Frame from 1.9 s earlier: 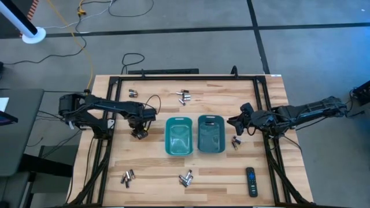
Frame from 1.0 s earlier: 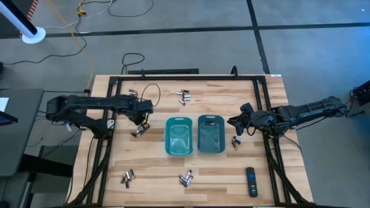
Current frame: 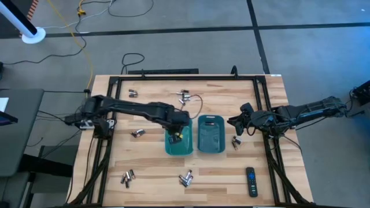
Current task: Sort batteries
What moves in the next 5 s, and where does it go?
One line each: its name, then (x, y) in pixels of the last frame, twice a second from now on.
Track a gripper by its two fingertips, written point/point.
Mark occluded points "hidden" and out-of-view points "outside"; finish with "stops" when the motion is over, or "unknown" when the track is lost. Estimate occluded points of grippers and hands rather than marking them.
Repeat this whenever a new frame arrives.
robot's left gripper: (178, 129)/(178, 130) (181, 137)/(182, 139) (183, 137)/(184, 141) (185, 132)/(186, 137) (185, 125)/(187, 131) (185, 129)/(188, 133) (186, 132)/(187, 135) (178, 124)/(178, 127) (165, 123)/(166, 126) (157, 122)/(157, 125) (153, 122)/(154, 124)
robot's right gripper: (227, 121)/(229, 119) (227, 123)/(229, 120) (227, 124)/(229, 121) (227, 124)/(229, 121) (226, 123)/(228, 121) (226, 119)/(228, 117) (223, 112)/(225, 110) (209, 107)/(213, 103) (197, 100)/(201, 95) (189, 97)/(192, 92) (186, 96)/(188, 91)

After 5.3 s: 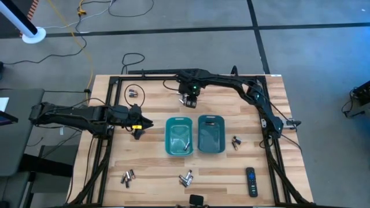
robot's left gripper: (153, 122)/(154, 124) (153, 121)/(153, 123) (153, 121)/(153, 123) (153, 122)/(153, 124) (153, 121)/(153, 124) (153, 121)/(153, 124) (153, 121)/(153, 123) (153, 119)/(153, 122) (150, 110)/(153, 114) (148, 102)/(152, 105) (136, 94)/(141, 97)
robot's right gripper: (190, 101)/(191, 96) (188, 101)/(188, 96) (188, 103)/(188, 98) (189, 101)/(189, 97) (188, 101)/(188, 97) (189, 97)/(189, 93) (198, 88)/(200, 85) (217, 89)/(219, 86) (223, 91)/(225, 89) stops

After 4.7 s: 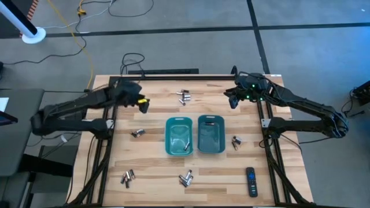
robot's left gripper: (145, 96)/(149, 99) (135, 96)/(139, 100) (133, 96)/(137, 100) (132, 94)/(135, 98) (133, 94)/(136, 98) (134, 95)/(136, 99) (134, 95)/(136, 99) (134, 95)/(136, 99) (136, 98)/(138, 102) (138, 96)/(141, 100) (134, 96)/(136, 100)

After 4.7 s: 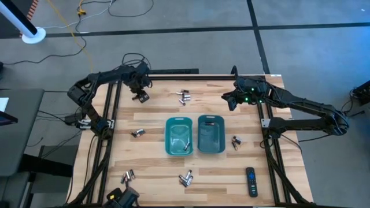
black battery: (135, 98) hidden hidden hidden hidden hidden hidden hidden hidden hidden (204, 132)
robot's left gripper: (138, 93)/(141, 97) (134, 97)/(137, 101) (132, 105)/(133, 106) (136, 107)/(136, 108) (146, 107)/(146, 108) (171, 107)/(171, 109) (204, 121)/(204, 122) (209, 134)/(209, 135) (209, 130)/(211, 135) (200, 110)/(202, 117) (172, 115)/(174, 121)
robot's right gripper: (221, 97)/(223, 95) (221, 97)/(223, 95) (221, 97)/(223, 95) (224, 104)/(226, 102) (233, 109)/(236, 107) (238, 111)/(241, 110) (238, 113)/(241, 110) (239, 113)/(241, 110) (239, 113)/(242, 111) (234, 116)/(236, 113) (216, 135)/(217, 131)

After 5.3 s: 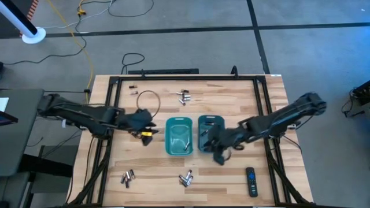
robot's left gripper: (156, 126)/(158, 131) (146, 133)/(147, 138) stops
robot's right gripper: (203, 151)/(203, 147) (190, 172)/(191, 166) (192, 184)/(191, 177) (192, 184)/(191, 177) (191, 183)/(189, 177) (190, 184)/(189, 178) (192, 184)/(192, 183) (189, 179)/(189, 178) (182, 150)/(182, 149) (179, 138)/(179, 137) (181, 140)/(181, 138)

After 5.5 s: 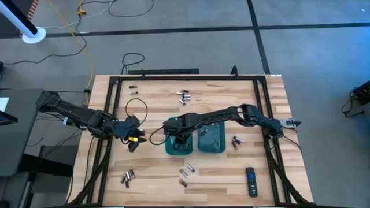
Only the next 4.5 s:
black battery: (204, 132) (204, 132) (204, 132) (204, 132) (204, 132) (206, 134) (208, 136) (211, 140) (215, 146) (216, 147)
robot's right gripper: (179, 142)/(181, 137) (180, 137)/(182, 132) (196, 123)/(199, 120) (226, 132)/(230, 130) (235, 144)/(240, 142) (234, 150)/(239, 148) (233, 151)/(237, 149) (233, 151)/(237, 148) (233, 148)/(236, 146) (234, 150)/(235, 149)

